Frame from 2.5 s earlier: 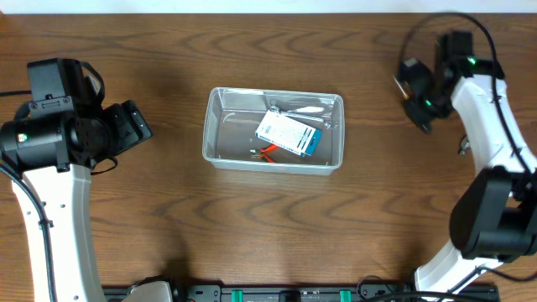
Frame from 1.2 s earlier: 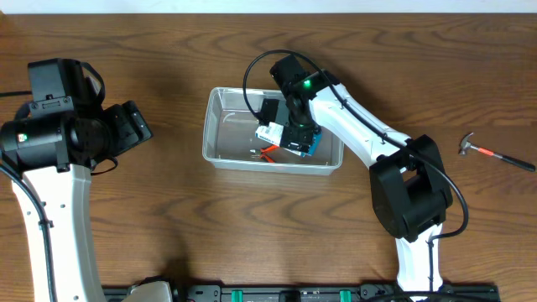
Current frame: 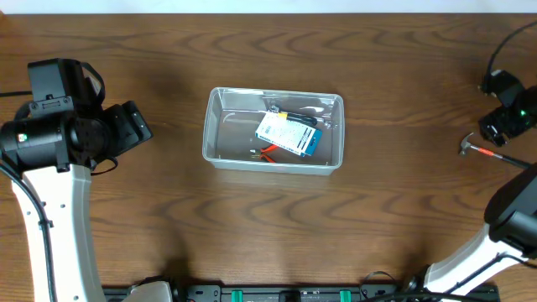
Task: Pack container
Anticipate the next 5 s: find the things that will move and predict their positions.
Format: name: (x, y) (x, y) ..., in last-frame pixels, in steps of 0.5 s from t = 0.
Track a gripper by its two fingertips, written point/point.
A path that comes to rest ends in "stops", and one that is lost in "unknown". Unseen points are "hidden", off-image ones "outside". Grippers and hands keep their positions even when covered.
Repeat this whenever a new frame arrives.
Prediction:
small hammer with orange and black handle: (497, 154) (497, 154) (497, 154) (497, 154) (497, 154) (495, 155) (493, 157) (490, 158) (487, 158) (485, 156) (455, 112)
robot's right gripper: (483, 138)/(518, 117) (474, 155)/(500, 137) (478, 163)/(502, 147) (479, 167)/(504, 151) (481, 165)/(500, 153) (482, 162)/(494, 154) (484, 160)/(492, 156) (485, 159)/(489, 156) (485, 158)/(487, 157) (485, 157)/(487, 156) (461, 110)/(463, 108)

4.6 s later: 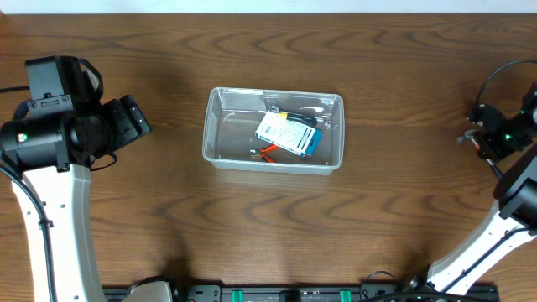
small hammer with orange and black handle: (485, 156) (448, 102) (324, 97) (288, 123) (278, 153) stops
robot's left gripper: (103, 137)/(142, 117) (103, 137)/(142, 118) (103, 138)/(142, 118) (104, 140)/(143, 120) (104, 140)/(143, 120) (100, 138)/(145, 124) (75, 214)/(130, 201) (71, 292)/(128, 281) (71, 300)/(129, 291) stops
robot's right gripper: (481, 154)/(483, 153) (447, 94)/(449, 92) (298, 91)/(300, 88) (276, 127)/(277, 125) (271, 153)/(279, 118) (320, 99)/(355, 64) (377, 149)/(425, 123) (395, 239)/(446, 213) (402, 252)/(455, 227) (401, 253)/(454, 227) (410, 248)/(451, 229)

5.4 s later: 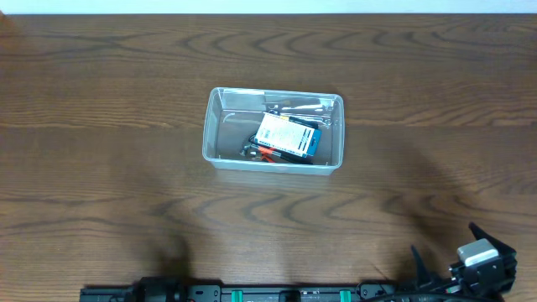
robot's left gripper: (71, 300)/(129, 291) (72, 300)/(129, 291) (72, 300)/(129, 291) (72, 300)/(129, 291) (72, 300)/(129, 291) (72, 300)/(129, 291) (59, 272)/(120, 264) (115, 173)/(160, 167) (137, 175)/(177, 171) (158, 172)/(197, 177) (166, 171)/(204, 180)
robot's right gripper: (411, 242)/(469, 222) (389, 164)/(442, 153) (384, 168)/(431, 160) (391, 170)/(439, 167) stops

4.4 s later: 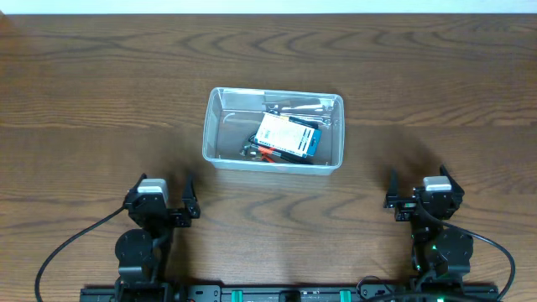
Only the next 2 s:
robot's left gripper: (152, 173)/(191, 175) (166, 171)/(204, 179) stops

